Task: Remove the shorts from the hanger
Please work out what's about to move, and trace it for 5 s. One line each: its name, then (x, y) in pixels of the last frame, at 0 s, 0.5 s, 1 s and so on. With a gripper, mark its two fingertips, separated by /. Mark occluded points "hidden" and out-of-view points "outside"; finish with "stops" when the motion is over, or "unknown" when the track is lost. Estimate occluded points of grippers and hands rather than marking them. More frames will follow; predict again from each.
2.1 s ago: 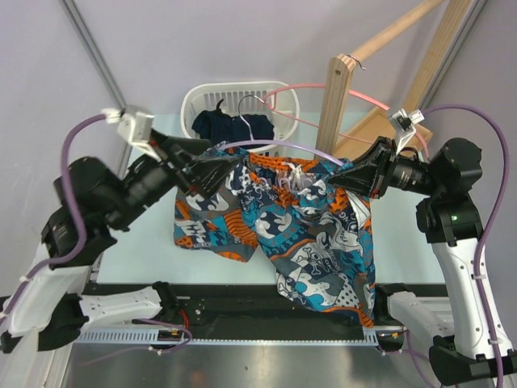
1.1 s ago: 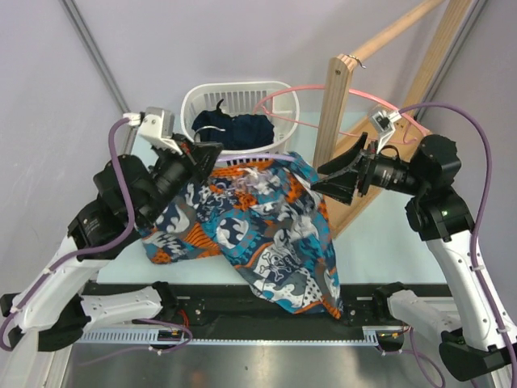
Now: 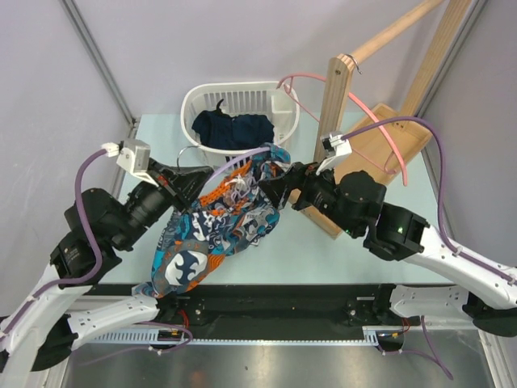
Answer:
blue and orange patterned shorts: (217, 221) (217, 231) (219, 231) (228, 232) (232, 233) (236, 236) (241, 250) (249, 265) (248, 267) (238, 258) (239, 257)
lavender hanger with wavy bar: (220, 188) (223, 203) (232, 207) (246, 199) (260, 179) (273, 159) (274, 151) (260, 153) (210, 174) (169, 203) (182, 220)
robot's left gripper: (212, 167)/(212, 167) (222, 183)/(222, 183) (223, 189)/(223, 189) (236, 195)/(236, 195) (237, 187)/(237, 187) (247, 147)/(247, 147) (235, 145)/(235, 145) (232, 143)/(232, 143) (163, 160)/(163, 160) (140, 181)/(140, 181) (172, 182)/(172, 182)
robot's right gripper: (260, 181)/(285, 175) (279, 173)/(294, 172) (302, 171)/(302, 171) (338, 189)/(338, 189) (341, 199)/(341, 199) (283, 213)/(283, 213) (278, 221)/(278, 221) (293, 207)/(293, 207) (258, 202)/(258, 202) (237, 180)/(244, 179) (247, 217)/(273, 205)

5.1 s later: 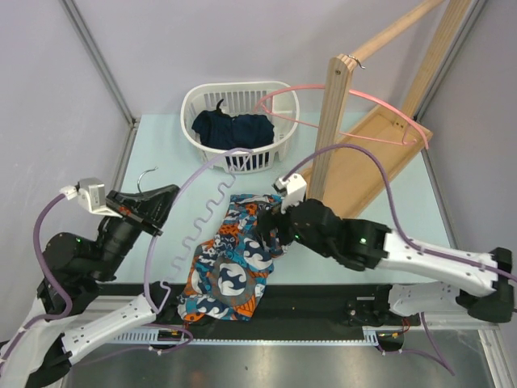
lavender hanger with wavy bar: (186, 222) (218, 243) (245, 259) (263, 252) (278, 238) (277, 206) (295, 120) (403, 28) (476, 44) (442, 92) (369, 99)
robot's left gripper: (177, 185)/(177, 185) (208, 220)/(208, 220) (234, 244)/(234, 244) (260, 226)/(259, 234) (227, 202)/(245, 216) (180, 193)/(198, 201) (179, 203)/(199, 207) (190, 210)/(210, 214) (192, 214)/(212, 217) (193, 217)/(213, 221) (199, 220)/(219, 225)
robot's right gripper: (252, 229)/(278, 214) (311, 244)/(327, 216) (324, 262)/(333, 230) (329, 262)/(330, 260) (353, 263)/(354, 263) (344, 248)/(345, 247) (359, 167)/(360, 165) (426, 103)/(428, 103) (485, 90)/(488, 92) (462, 121)/(465, 122) (398, 121)/(400, 122)

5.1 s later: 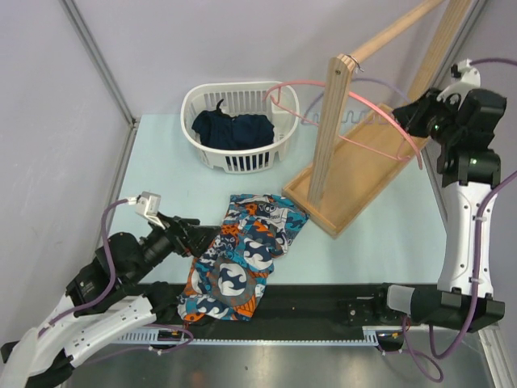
blue and orange patterned shorts: (239, 257) (239, 257) (239, 257) (239, 257) (239, 257) (240, 257) (237, 253) (227, 212) (232, 128) (243, 94) (243, 116)
lavender hanger with wavy bar: (357, 99) (360, 69) (373, 69) (376, 84) (372, 91) (371, 91) (376, 98) (377, 95) (378, 93) (374, 88) (376, 87)
robot's left gripper: (200, 220)/(220, 226) (207, 223)/(227, 230) (208, 224)/(228, 232) (210, 226)/(231, 235) (227, 236)/(252, 246) (244, 239)/(266, 254) (246, 243)/(249, 244) (210, 191)/(210, 191) (212, 87)/(212, 87) (230, 58)/(230, 58) (225, 105)/(225, 104)
robot's right gripper: (397, 111)/(399, 112) (409, 94)/(411, 94) (421, 96)/(423, 97) (423, 120)/(426, 120) (417, 132)/(449, 142) (411, 159)/(441, 176) (404, 168)/(435, 183) (397, 174)/(427, 188) (388, 183)/(415, 198) (388, 177)/(415, 192) (385, 183)/(410, 201)

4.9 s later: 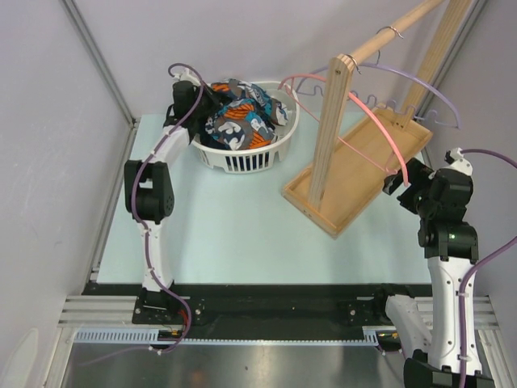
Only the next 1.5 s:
robot's left gripper: (228, 98)/(228, 98) (203, 122)/(225, 111) (189, 121)/(219, 118) (267, 253)/(278, 274)
robot's right gripper: (387, 179)/(413, 196) (373, 201)/(393, 223) (311, 239)/(336, 250) (301, 276)/(309, 268)

